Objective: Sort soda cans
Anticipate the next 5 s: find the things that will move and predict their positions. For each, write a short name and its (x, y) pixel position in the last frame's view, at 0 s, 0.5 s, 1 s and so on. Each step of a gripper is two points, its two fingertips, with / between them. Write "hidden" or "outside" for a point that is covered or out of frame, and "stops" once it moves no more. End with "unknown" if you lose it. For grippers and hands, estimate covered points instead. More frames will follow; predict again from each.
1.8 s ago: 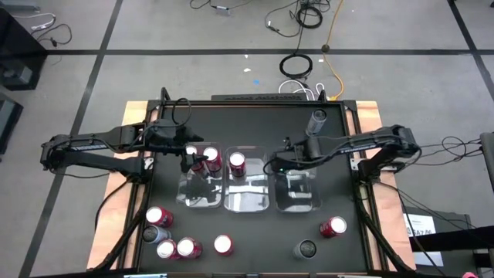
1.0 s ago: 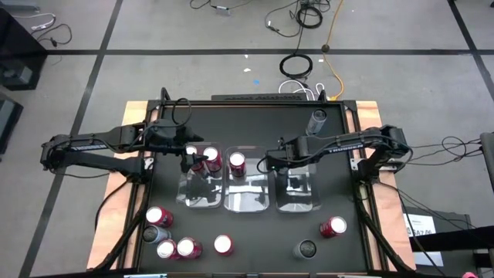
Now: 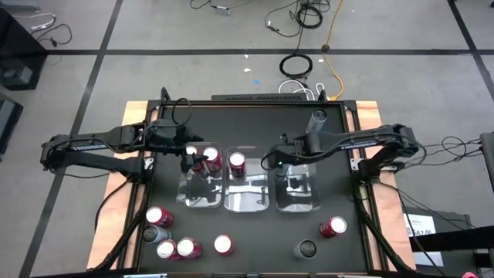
silver can: (316, 123) (316, 123) (316, 123) (316, 123) (316, 123) (317, 122) (318, 120) (315, 127) (310, 140) (306, 158) (303, 163)
robot's right gripper: (276, 158)/(293, 155) (290, 137)/(307, 136) (311, 120)/(329, 120) (310, 116)/(327, 117) (310, 115)/(326, 115) (309, 119)/(323, 119) (312, 123)/(324, 122) (321, 110)/(334, 110) (310, 134)/(323, 133) (306, 155)/(319, 154) (296, 160)/(309, 159)

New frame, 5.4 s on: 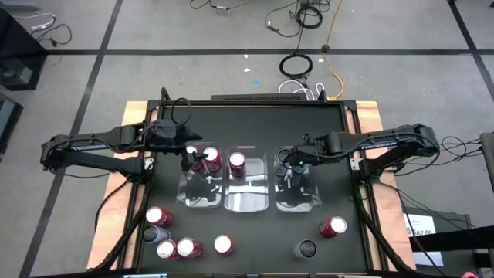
robot's right gripper: (298, 157)/(311, 157) (297, 159)/(310, 158) (296, 160)/(309, 158) (295, 161)/(311, 158) (295, 160)/(312, 156) (301, 190)/(319, 190) (308, 222)/(326, 220) (309, 252)/(326, 243) (300, 256)/(319, 249) stops

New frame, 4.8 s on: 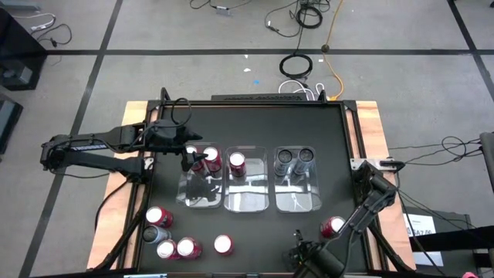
silver can: hidden hidden (300, 249) (295, 244) (285, 228) (280, 201) (288, 194) (297, 188) stops
robot's right gripper: (299, 255)/(318, 251) (301, 255)/(315, 252) (299, 253)/(313, 251) (296, 250)/(310, 246) (290, 234)/(303, 230) (281, 200)/(294, 196) (286, 182)/(299, 179) (312, 179)/(326, 179) (306, 176)/(320, 175) (301, 179)/(314, 178) (298, 180)/(312, 179)

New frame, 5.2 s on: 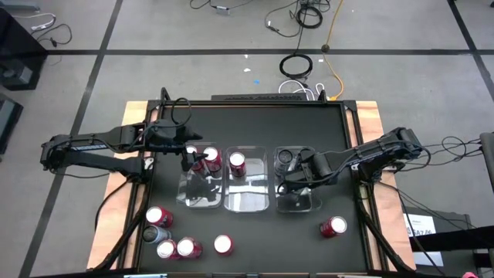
red can: (333, 227) (333, 227) (333, 227) (333, 227) (333, 227) (333, 227) (333, 227) (333, 227) (333, 227) (320, 224) (306, 222)
robot's right gripper: (295, 181)/(310, 180) (295, 181)/(311, 180) (299, 183)/(315, 181) (311, 193)/(325, 189) (329, 202)/(344, 197) (329, 209)/(347, 199) (329, 214)/(347, 201) (330, 232)/(347, 219) (328, 237)/(344, 225) (331, 235)/(343, 228) (310, 228)/(321, 223)

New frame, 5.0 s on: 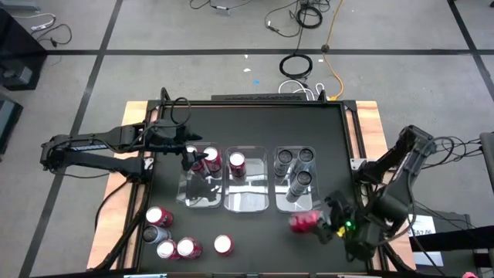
red can: (306, 222) (263, 166) (254, 161) (248, 164) (246, 163) (247, 164) (248, 165) (250, 164) stops
robot's right gripper: (310, 228)/(321, 223) (266, 171)/(276, 164) (257, 160)/(268, 149) (252, 169)/(260, 157) (252, 165)/(259, 153) (251, 169)/(258, 157) (252, 170)/(261, 157) (251, 168)/(261, 155) (255, 162)/(270, 150) (264, 179)/(283, 170) (282, 192)/(292, 185)

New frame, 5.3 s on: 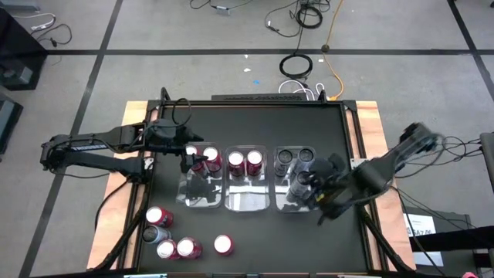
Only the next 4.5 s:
robot's right gripper: (303, 177)/(303, 177) (325, 171)/(325, 171) (320, 163)/(320, 163) (316, 164)/(317, 164) (316, 167)/(316, 167) (316, 170)/(316, 170) (314, 167)/(314, 167) stops

